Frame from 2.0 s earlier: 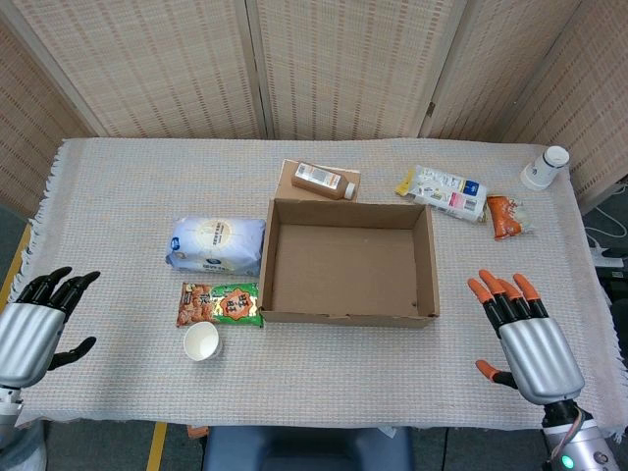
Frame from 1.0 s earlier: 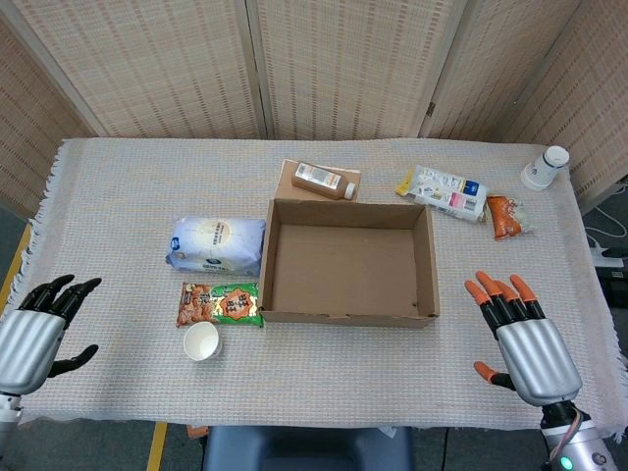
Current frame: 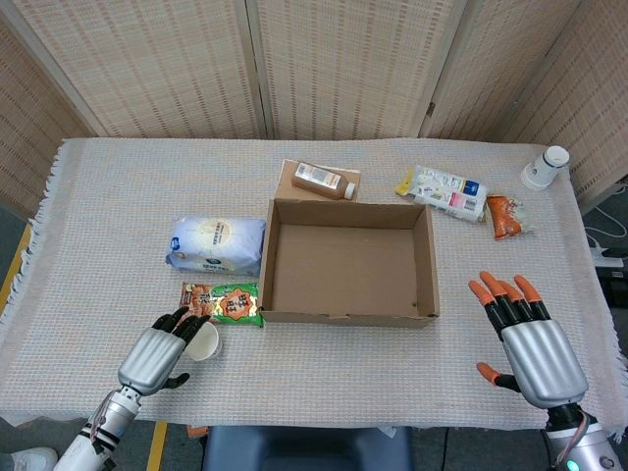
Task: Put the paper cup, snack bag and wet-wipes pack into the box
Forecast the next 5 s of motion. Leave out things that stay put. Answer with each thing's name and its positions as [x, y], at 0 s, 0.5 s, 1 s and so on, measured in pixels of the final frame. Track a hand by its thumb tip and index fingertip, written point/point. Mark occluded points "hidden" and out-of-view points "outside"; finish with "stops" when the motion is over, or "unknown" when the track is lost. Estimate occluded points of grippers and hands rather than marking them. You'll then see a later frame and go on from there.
white paper cup: [203, 342] [203, 342] [203, 342] [203, 342] [198, 345] [177, 316] [256, 285] [330, 274] [337, 261] [318, 265] [300, 272]
left robot hand: [188, 376]/[209, 318] [193, 372]/[215, 314] [198, 371]/[221, 318] [202, 369]/[220, 328] [202, 366]/[214, 335] [184, 335]/[195, 299] [257, 305]/[279, 268] [329, 290]/[364, 243] [244, 276]/[276, 212] [198, 320]/[221, 263] [196, 336]/[217, 284]

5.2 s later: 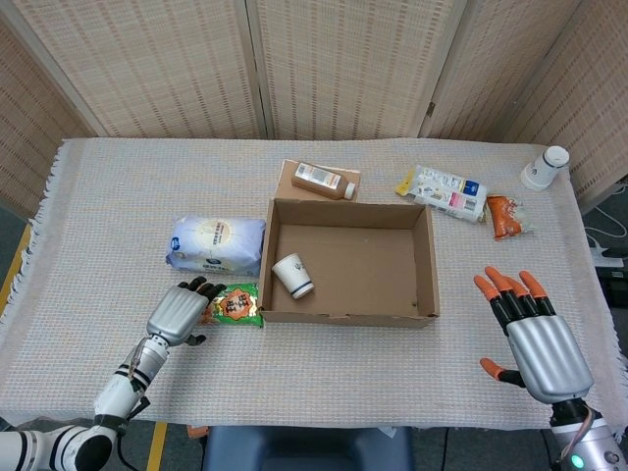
green and orange snack bag: [220, 304] [220, 304] [220, 304] [218, 306] [210, 302] [212, 277] [281, 268] [338, 272] [343, 275] [333, 281] [338, 282]
left robot hand: [204, 338]/[225, 287] [209, 329]/[227, 279] [212, 327]/[228, 283] [209, 325]/[223, 291] [196, 317]/[207, 292] [192, 292]/[206, 261] [259, 282]/[276, 250] [315, 282]/[342, 239] [323, 275]/[357, 220] [319, 270]/[351, 207] [268, 253]/[297, 191]

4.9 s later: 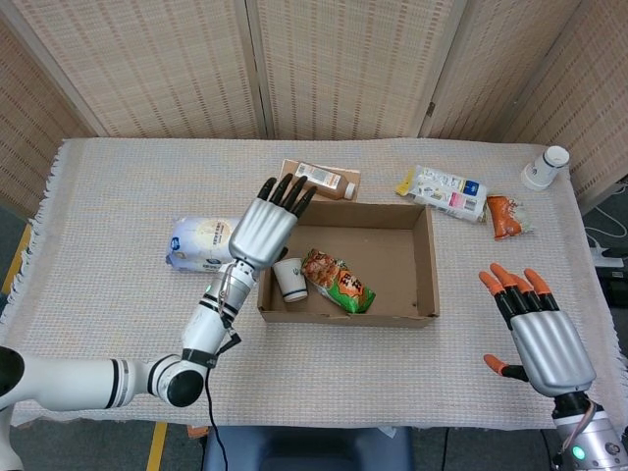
pale blue wet-wipes pack: [216, 245] [216, 245] [216, 245] [216, 245] [216, 245] [214, 240] [213, 225] [235, 195] [325, 243] [342, 254] [355, 238]
left robot hand: [286, 250]/[315, 188] [199, 265]/[225, 203] [198, 267]/[220, 209] [197, 261]/[217, 205] [196, 264]/[215, 211] [193, 258]/[209, 211] [189, 243]/[202, 199] [205, 216]/[224, 165] [290, 259]/[314, 213] [309, 264]/[339, 207] [234, 241]/[257, 175]

